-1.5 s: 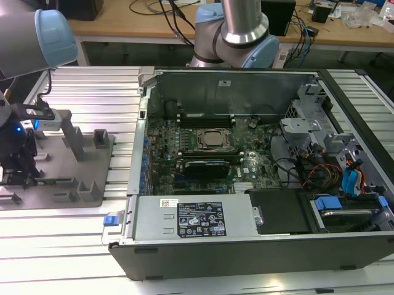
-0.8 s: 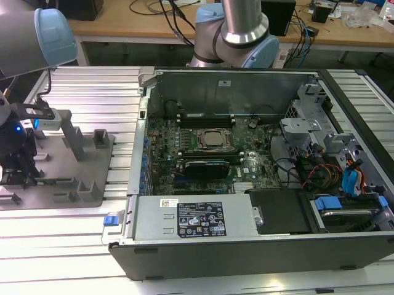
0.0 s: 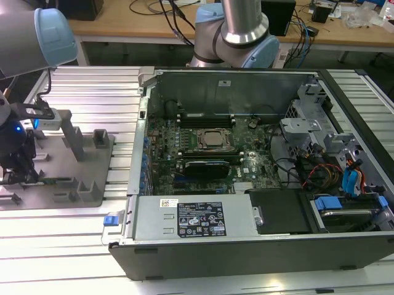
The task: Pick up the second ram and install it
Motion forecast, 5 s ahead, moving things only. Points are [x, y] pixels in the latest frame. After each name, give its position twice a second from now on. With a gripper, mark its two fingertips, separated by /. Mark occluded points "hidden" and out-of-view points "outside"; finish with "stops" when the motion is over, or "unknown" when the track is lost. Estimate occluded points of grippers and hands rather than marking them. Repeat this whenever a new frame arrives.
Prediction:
green RAM stick: [38, 181] [38, 181] [38, 181] [38, 181] [38, 181] [37, 180] [36, 176] [34, 174] [31, 169] [28, 165] [26, 160]
gripper: [23, 193]/[22, 196] [23, 194]/[23, 194] [23, 194]/[23, 194] [22, 193]/[22, 193] [22, 193]/[22, 193] [22, 193]/[22, 193] [19, 190]/[19, 190] [17, 187]/[17, 187] [14, 183]/[14, 183] [10, 178]/[10, 178] [7, 173]/[7, 173]

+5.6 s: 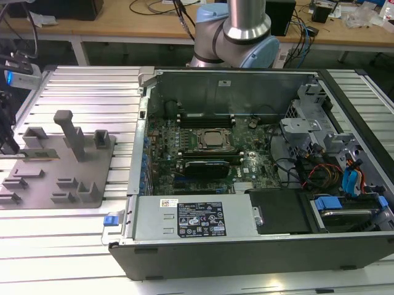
green RAM stick: [22, 154] [19, 148] [14, 140] [10, 130] [8, 122] [6, 115] [4, 107] [2, 99] [3, 96] [20, 96] [37, 96]
gripper: [2, 166]/[2, 166] outside outside outside outside outside outside outside outside [0, 107]/[0, 107] [18, 107]/[18, 107]

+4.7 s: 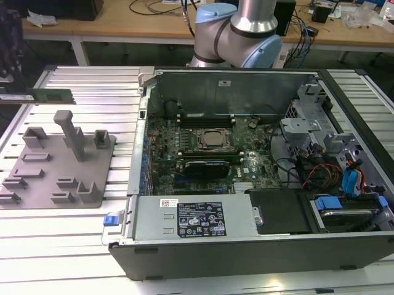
green RAM stick: [26, 96] [44, 95] [64, 95] [88, 96] [102, 96] [118, 97] [137, 99] [154, 100] [170, 102] [187, 103] [204, 105]
gripper: [8, 107]/[8, 107] [26, 107]/[26, 107] [52, 107]/[52, 107] [75, 108]/[75, 108] [89, 108]/[89, 108] [103, 109]/[103, 109] [123, 110]/[123, 110] [146, 112]/[146, 112] [166, 113]/[166, 113] [182, 114]/[182, 114] [197, 116]/[197, 116]

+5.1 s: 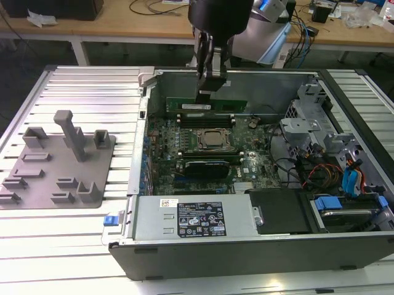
green RAM stick: [207, 105] [208, 109] [209, 112] [211, 117] [214, 122] [217, 126] [217, 128] [216, 132] [215, 134] [215, 135] [214, 138]
gripper: [197, 117]/[197, 117] [199, 120]/[199, 120] [200, 123]/[200, 123] [201, 127]/[201, 127] [204, 131]/[204, 131] [209, 136]/[209, 136] [208, 138]/[208, 138] [207, 143]/[207, 143] [206, 144]/[206, 144] [205, 145]/[205, 145] [205, 148]/[205, 148]

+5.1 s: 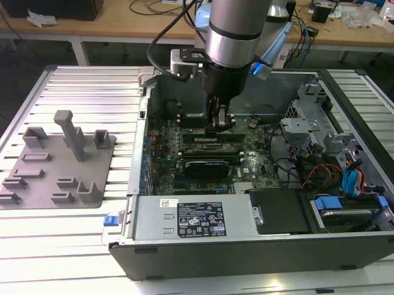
green RAM stick: [214, 138] [213, 139] [213, 139] [213, 139] [213, 139] [213, 141] [213, 143] [213, 145] [212, 147] stops
gripper: [205, 148]/[205, 148] [204, 148]/[204, 148] [204, 148]/[204, 148] [204, 148]/[204, 148] [204, 148]/[204, 148] [204, 150]/[204, 150] [203, 152]/[203, 152] [203, 153]/[203, 153] [203, 154]/[203, 154] stops

